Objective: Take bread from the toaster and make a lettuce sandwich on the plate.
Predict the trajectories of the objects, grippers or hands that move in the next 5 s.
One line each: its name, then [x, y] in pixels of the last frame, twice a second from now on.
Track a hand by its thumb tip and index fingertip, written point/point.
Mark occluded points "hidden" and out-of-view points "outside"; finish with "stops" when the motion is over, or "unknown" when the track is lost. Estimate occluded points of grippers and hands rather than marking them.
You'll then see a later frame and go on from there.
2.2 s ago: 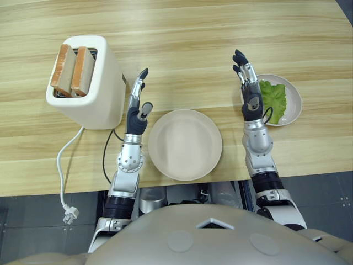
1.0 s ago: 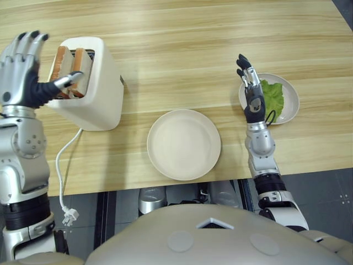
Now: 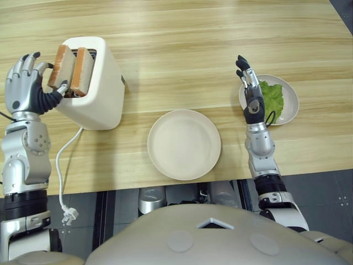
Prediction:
white bread slice: [66, 73] [65, 67] [47, 22] [141, 90] [172, 122] [181, 137] [188, 144] stops
green lettuce leaf: [270, 99] [271, 100] [270, 100] [268, 99] [266, 97] [266, 96] [263, 93] [258, 84] [230, 88] [193, 109] [187, 124]
small glossy plate: [269, 100] [270, 100] [270, 100] [267, 99] [266, 97] [265, 96] [266, 94] [266, 91] stops
left robot hand: [66, 83]/[53, 66] [65, 70]/[58, 56] [27, 14]/[21, 10] [128, 74]/[131, 67] [164, 106]/[168, 98] [175, 124]/[177, 116] [176, 123]/[172, 103] [169, 112]/[164, 89] [139, 78]/[117, 47] [98, 48]/[53, 9] [88, 63]/[49, 30]
right robot hand: [254, 104]/[239, 56] [252, 105]/[237, 56] [268, 98]/[259, 40] [276, 96]/[291, 51] [269, 102]/[286, 68] [258, 110]/[271, 83] [263, 104]/[271, 83] [266, 90]/[267, 74] [237, 89]/[235, 78] [203, 105]/[197, 96] [201, 126]/[193, 118]

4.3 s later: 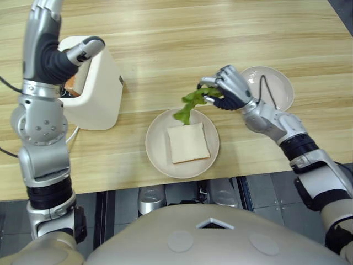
white bread slice: [80, 76] [80, 75] [80, 75] [80, 75] [82, 57] [128, 49] [184, 122] [188, 135] [190, 139] [191, 139] [192, 143]
green lettuce leaf: [196, 103] [189, 118] [183, 133] [179, 134] [178, 135] [180, 135] [181, 135] [180, 135] [180, 135] [181, 135] [184, 134]
left robot hand: [103, 42]/[55, 0] [92, 57]/[51, 22] [82, 72]/[46, 43] [82, 77]/[67, 61] [77, 54]/[63, 43] [120, 33]/[105, 23] [180, 107]/[177, 98] [183, 119]/[183, 111] [187, 123]/[185, 115] [190, 124]/[186, 116] [176, 68]/[173, 46]
right robot hand: [204, 97]/[199, 87] [202, 118]/[194, 109] [200, 139]/[190, 131] [204, 142]/[186, 106] [213, 128]/[198, 80] [222, 121]/[211, 62] [219, 158]/[191, 102] [215, 170]/[186, 124] [211, 181]/[182, 144] [209, 185]/[181, 152] [210, 186]/[183, 156]

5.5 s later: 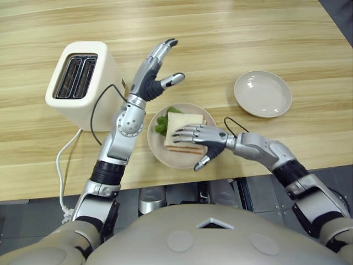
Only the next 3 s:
white bread slice: [187, 135] [192, 116] [194, 115] [195, 114] [195, 95] [196, 77] [197, 74]
white bread slice: [184, 131] [192, 108] [193, 107] [194, 107] [194, 89] [195, 71] [196, 68]
green lettuce leaf: [176, 124] [185, 104] [186, 103] [186, 102] [189, 84] [192, 67] [192, 65]
large beige plate: [183, 136] [190, 114] [191, 112] [193, 110] [194, 90] [195, 72] [196, 70]
left robot hand: [184, 76]/[177, 41] [170, 83]/[165, 52] [177, 112]/[176, 92] [183, 142]/[186, 133] [173, 123]/[177, 117] [160, 98]/[164, 85] [146, 93]/[153, 66]
right robot hand: [195, 169]/[173, 141] [194, 142]/[180, 114] [202, 145]/[193, 127] [210, 148]/[205, 141] [209, 129]/[206, 125] [219, 108]/[212, 94] [252, 101]/[235, 63]

